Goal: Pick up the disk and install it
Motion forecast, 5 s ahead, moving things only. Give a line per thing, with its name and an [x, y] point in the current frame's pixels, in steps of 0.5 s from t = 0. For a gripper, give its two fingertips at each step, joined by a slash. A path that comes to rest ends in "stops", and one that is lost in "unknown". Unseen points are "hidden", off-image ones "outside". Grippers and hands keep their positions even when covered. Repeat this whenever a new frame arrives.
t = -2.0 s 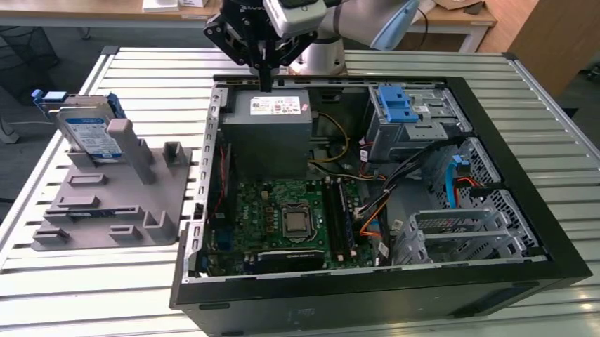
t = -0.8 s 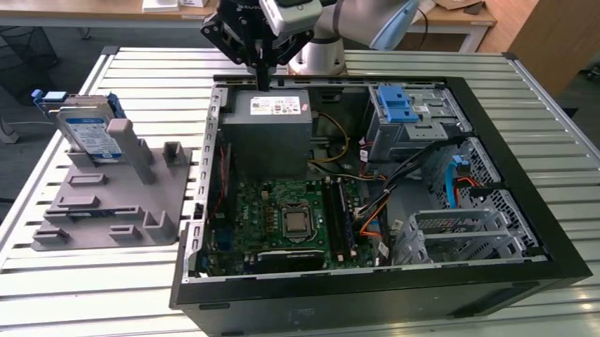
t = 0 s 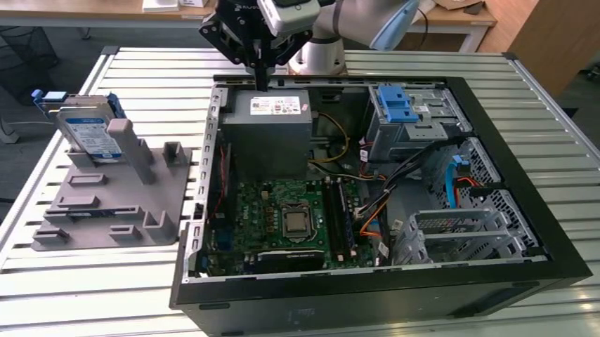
black robot gripper: [259, 90]/[264, 90] [258, 90]/[264, 90] [258, 90]/[264, 90] [257, 90]/[263, 90] [256, 90]/[262, 90] [255, 90]/[261, 90] [254, 90]/[260, 90] [252, 89]/[258, 89] [247, 89]/[253, 89] [243, 88]/[248, 88] [238, 88]/[244, 88]

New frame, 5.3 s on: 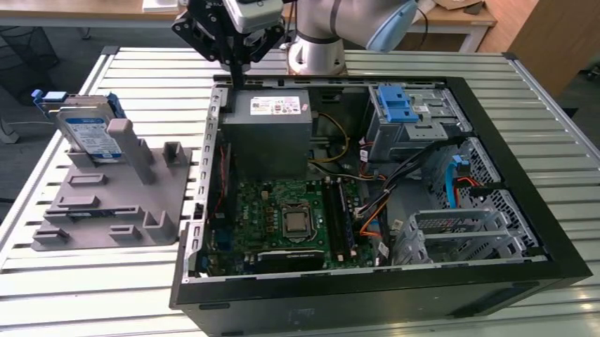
black robot gripper: [235, 88]/[241, 88] [235, 88]/[241, 88] [235, 88]/[241, 88] [234, 88]/[240, 88] [233, 88]/[239, 88] [233, 88]/[239, 88] [231, 88]/[237, 88] [225, 87]/[230, 87] stops

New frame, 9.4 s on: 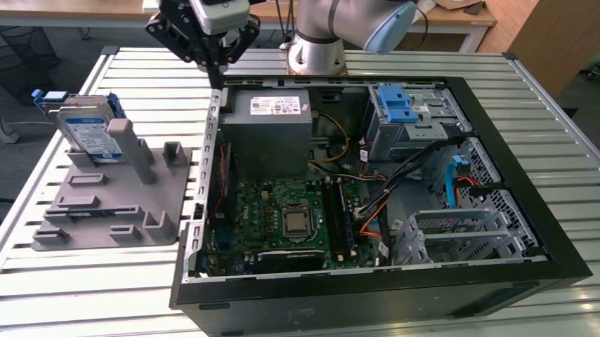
black robot gripper: [214, 88]/[220, 88] [213, 88]/[219, 88] [211, 88]/[218, 88] [210, 88]/[217, 88] [209, 88]/[215, 88] [208, 87]/[214, 87] [207, 87]/[213, 87] [206, 87]/[212, 87] stops

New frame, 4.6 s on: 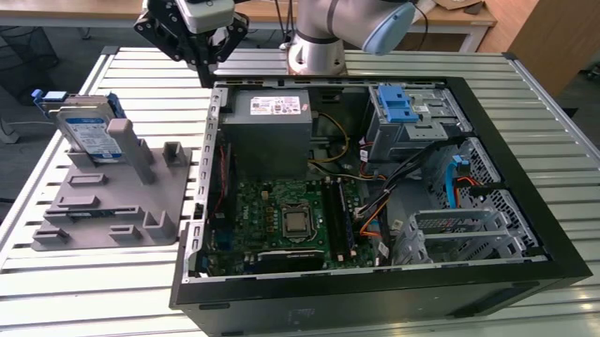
black robot gripper: [204, 87]/[211, 87] [201, 86]/[207, 86] [197, 84]/[203, 84] [195, 84]/[202, 84] [194, 84]/[201, 84] [193, 84]/[200, 84] [191, 84]/[198, 84] [189, 84]/[195, 84] [187, 84]/[193, 84] stops

